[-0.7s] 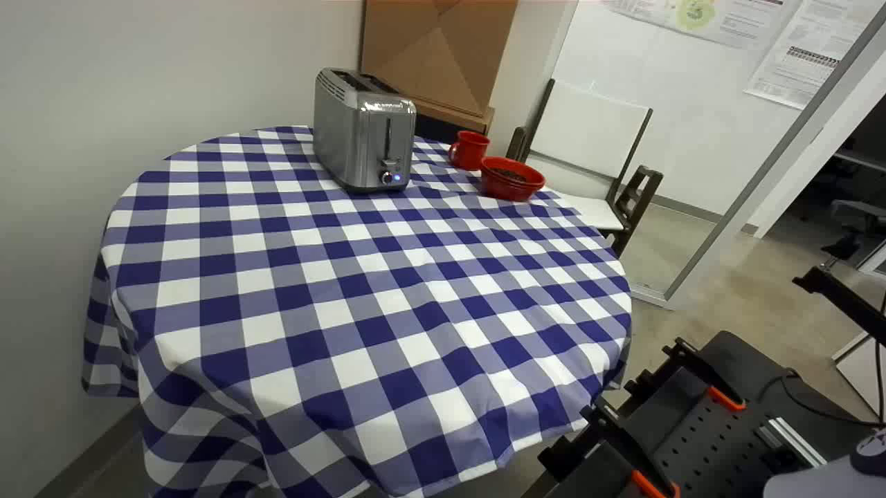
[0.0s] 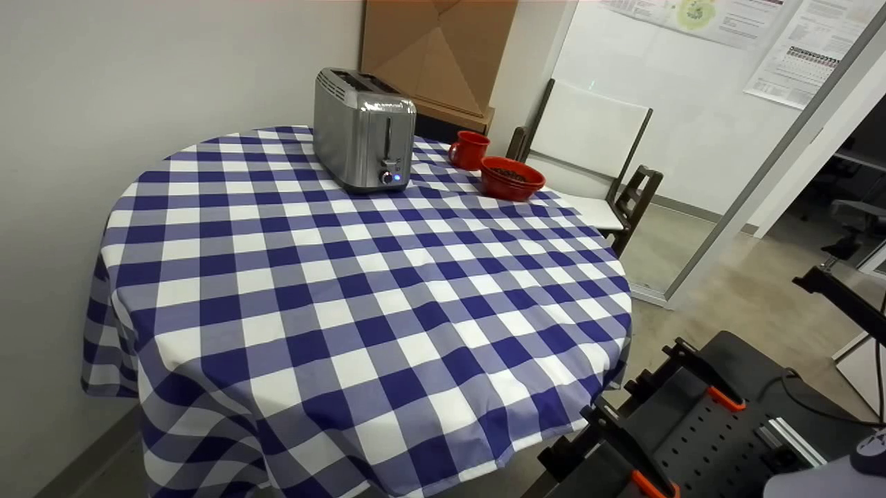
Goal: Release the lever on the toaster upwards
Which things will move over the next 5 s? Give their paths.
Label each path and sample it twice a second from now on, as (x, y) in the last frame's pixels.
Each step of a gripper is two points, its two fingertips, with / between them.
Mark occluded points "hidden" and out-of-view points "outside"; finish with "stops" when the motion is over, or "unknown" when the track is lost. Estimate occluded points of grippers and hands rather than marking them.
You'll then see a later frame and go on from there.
gripper: outside outside outside (515, 38)/(466, 20) (497, 63)/(455, 56) (480, 81)/(441, 78) (469, 104)/(431, 100) (469, 117)/(431, 113) (472, 122)/(434, 120) (466, 164)/(431, 165) (441, 176)/(410, 182)

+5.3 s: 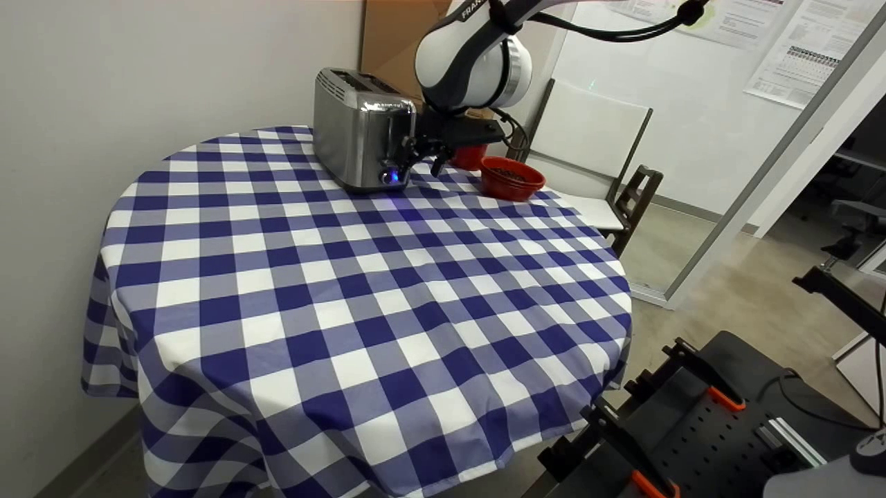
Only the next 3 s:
toaster lever: (389, 162) (387, 149) (384, 136) (382, 124) stops
gripper: (434, 175)/(403, 182) (425, 164)/(395, 172) (416, 164)/(386, 171) (422, 174)/(387, 172) (405, 158)/(364, 151) (389, 126)/(342, 122) (416, 69)/(365, 60)

